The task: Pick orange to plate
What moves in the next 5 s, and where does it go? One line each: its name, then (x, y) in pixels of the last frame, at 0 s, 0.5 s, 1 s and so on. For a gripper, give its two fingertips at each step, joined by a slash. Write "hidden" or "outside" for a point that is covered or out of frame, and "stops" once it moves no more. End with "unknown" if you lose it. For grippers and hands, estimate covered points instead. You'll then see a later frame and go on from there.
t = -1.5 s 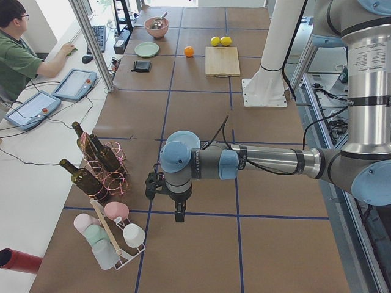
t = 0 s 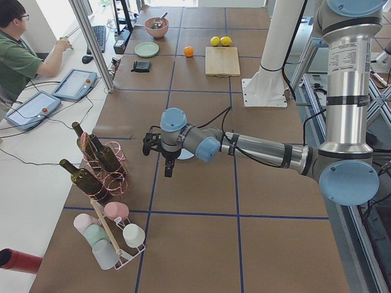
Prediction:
light blue plate: (181, 148) (181, 148) (181, 148) (181, 148) (181, 148) (181, 148) (181, 148) (181, 144) (176, 132) (165, 112) (168, 102)
robot's left gripper: (169, 174)/(172, 156) (178, 163)/(179, 146) (180, 155)/(182, 140) (179, 159)/(181, 144) (180, 165)/(182, 151) (180, 167)/(182, 153) (181, 165)/(183, 153) (181, 159)/(182, 158) (175, 145)/(175, 145) (159, 115)/(159, 115) (175, 94)/(175, 93)

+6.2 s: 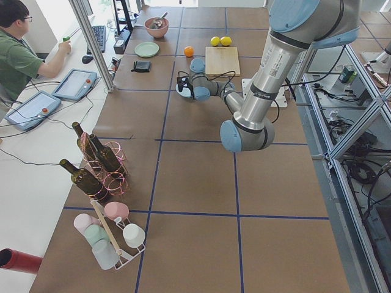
robot's left gripper: (191, 98)/(191, 97) (186, 104)/(186, 92) (182, 107)/(182, 94) (179, 104)/(180, 92) (174, 105)/(176, 93) (173, 105)/(175, 93) (173, 105)/(175, 93) (173, 106)/(175, 93) (173, 106)/(175, 93) (170, 106)/(172, 93) (162, 112)/(167, 100)
robot's right gripper: (180, 4)/(180, 1) (180, 7)/(180, 3) (183, 20)/(183, 15) (184, 32)/(185, 27) (188, 44)/(188, 38) (189, 50)/(189, 44) (188, 54)/(188, 47) (188, 55)/(188, 48) (187, 55)/(186, 50) (183, 54)/(183, 49) (184, 66)/(184, 61)

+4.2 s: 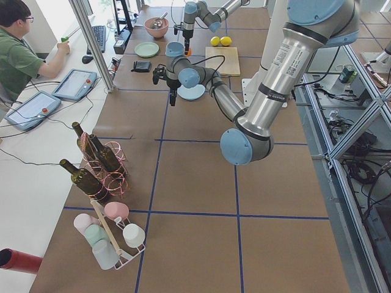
orange: (187, 51) hidden hidden hidden hidden hidden hidden hidden (191, 87) stops
robot's left gripper: (172, 105)/(175, 93) (167, 107)/(170, 95) (161, 118)/(166, 106) (160, 122)/(167, 110) (160, 124)/(166, 112) (160, 125)/(167, 113) (156, 135)/(164, 123) (151, 161)/(162, 146) (157, 196)/(167, 177) (167, 209)/(174, 188) (171, 210)/(176, 189)
robot's right gripper: (185, 54)/(185, 49) (183, 58)/(183, 52) (184, 74)/(184, 68) (188, 84)/(188, 78) (189, 89)/(189, 82) (186, 86)/(185, 78) (181, 60)/(181, 54) (181, 33)/(179, 27) (182, 15)/(180, 10) (185, 9)/(185, 5) (188, 9)/(188, 4)

